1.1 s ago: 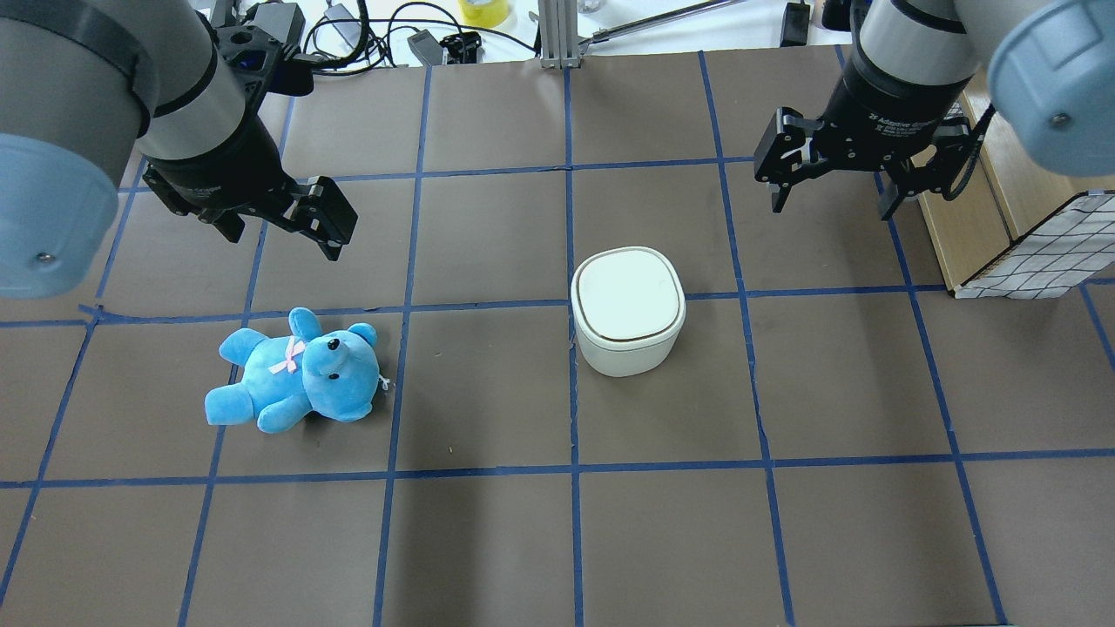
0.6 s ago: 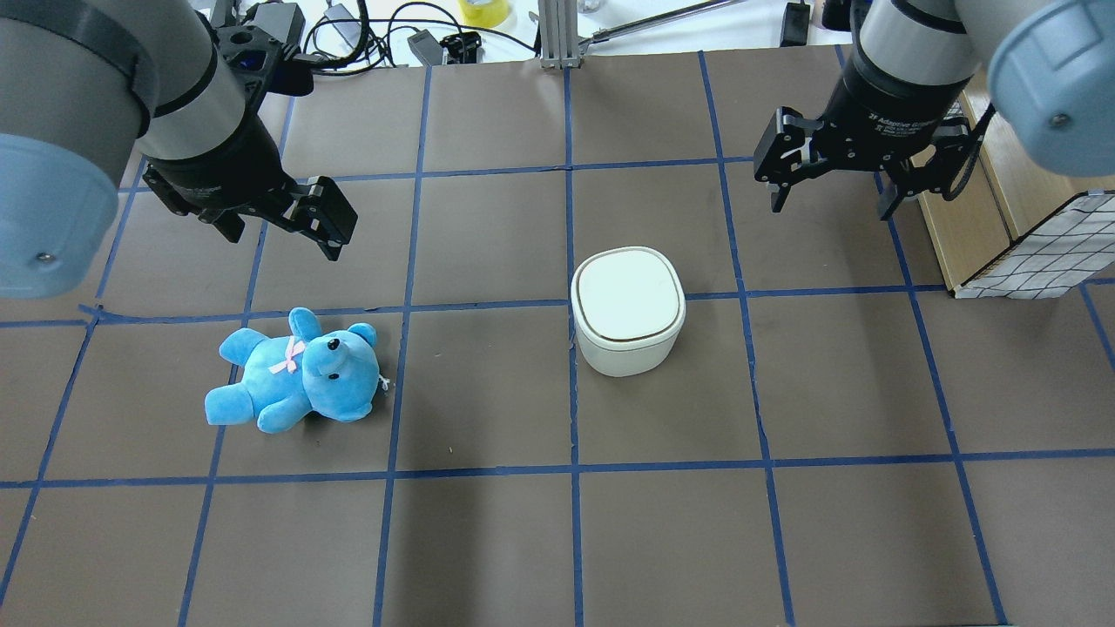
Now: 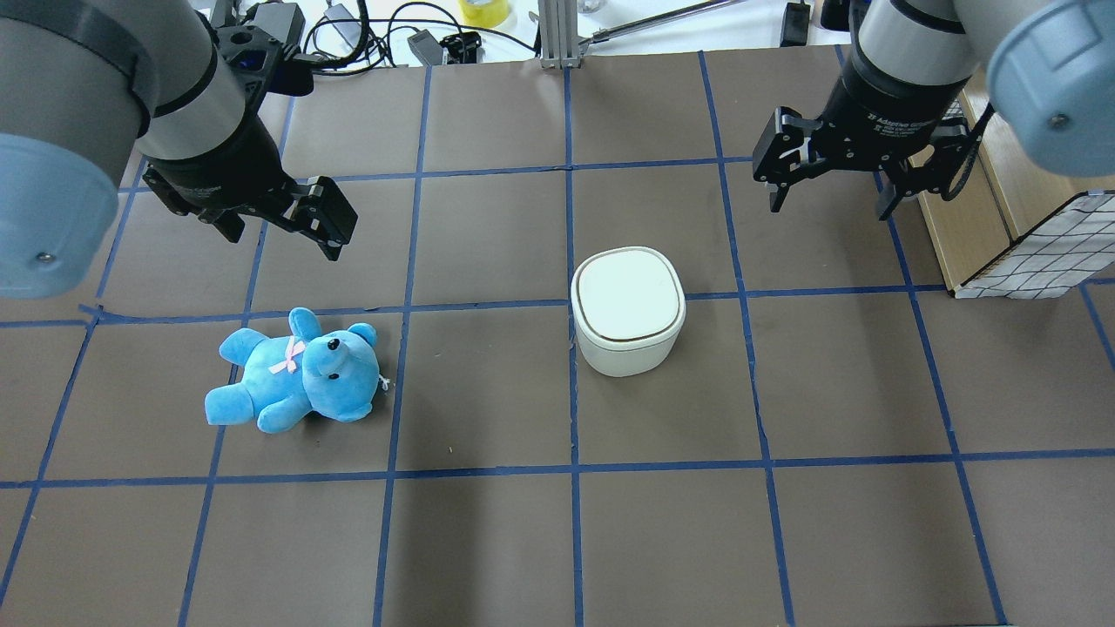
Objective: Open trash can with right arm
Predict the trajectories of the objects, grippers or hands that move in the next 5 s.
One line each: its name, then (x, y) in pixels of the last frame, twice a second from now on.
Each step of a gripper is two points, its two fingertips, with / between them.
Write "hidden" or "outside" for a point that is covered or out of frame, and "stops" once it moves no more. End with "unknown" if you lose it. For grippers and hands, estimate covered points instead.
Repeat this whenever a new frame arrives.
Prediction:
robot's right gripper: (780, 206)/(879, 213) (781, 207)/(880, 214) (778, 208)/(876, 216) (774, 211)/(862, 219) (774, 224)/(824, 228) (744, 236)/(757, 236) (704, 253)/(705, 253) (685, 274)/(685, 274) (674, 281)/(675, 281) (674, 289)/(675, 289) (674, 290)/(675, 290)

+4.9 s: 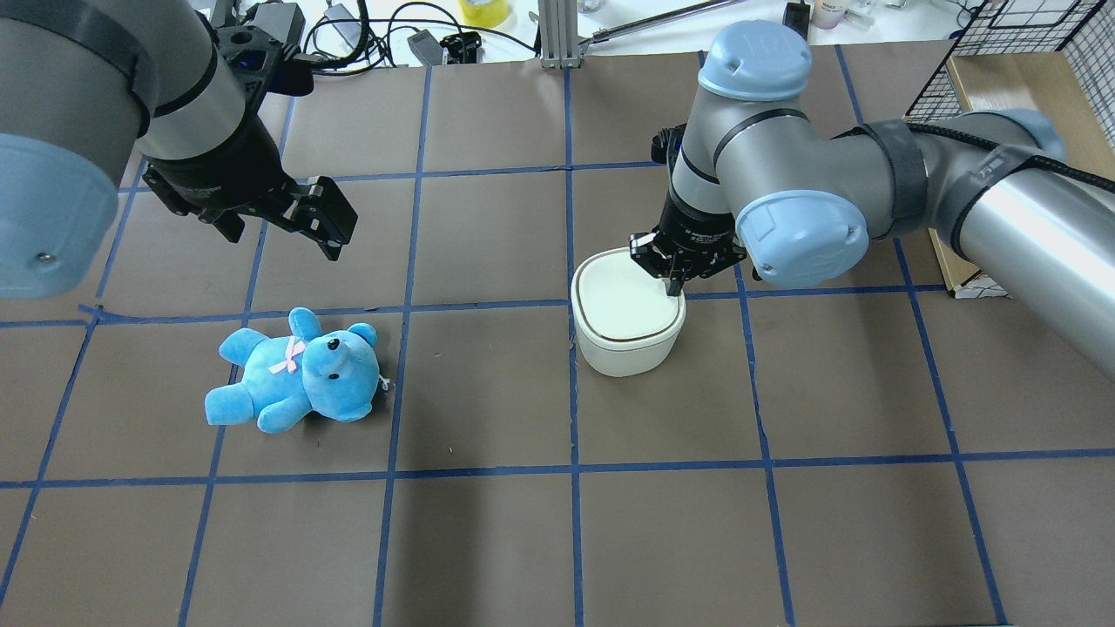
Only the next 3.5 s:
robot's right gripper: (674, 290)/(675, 290) (674, 290)/(674, 290) (668, 256)/(692, 256) (680, 203)/(757, 201) (760, 191)/(852, 189) (786, 200)/(883, 201) stops

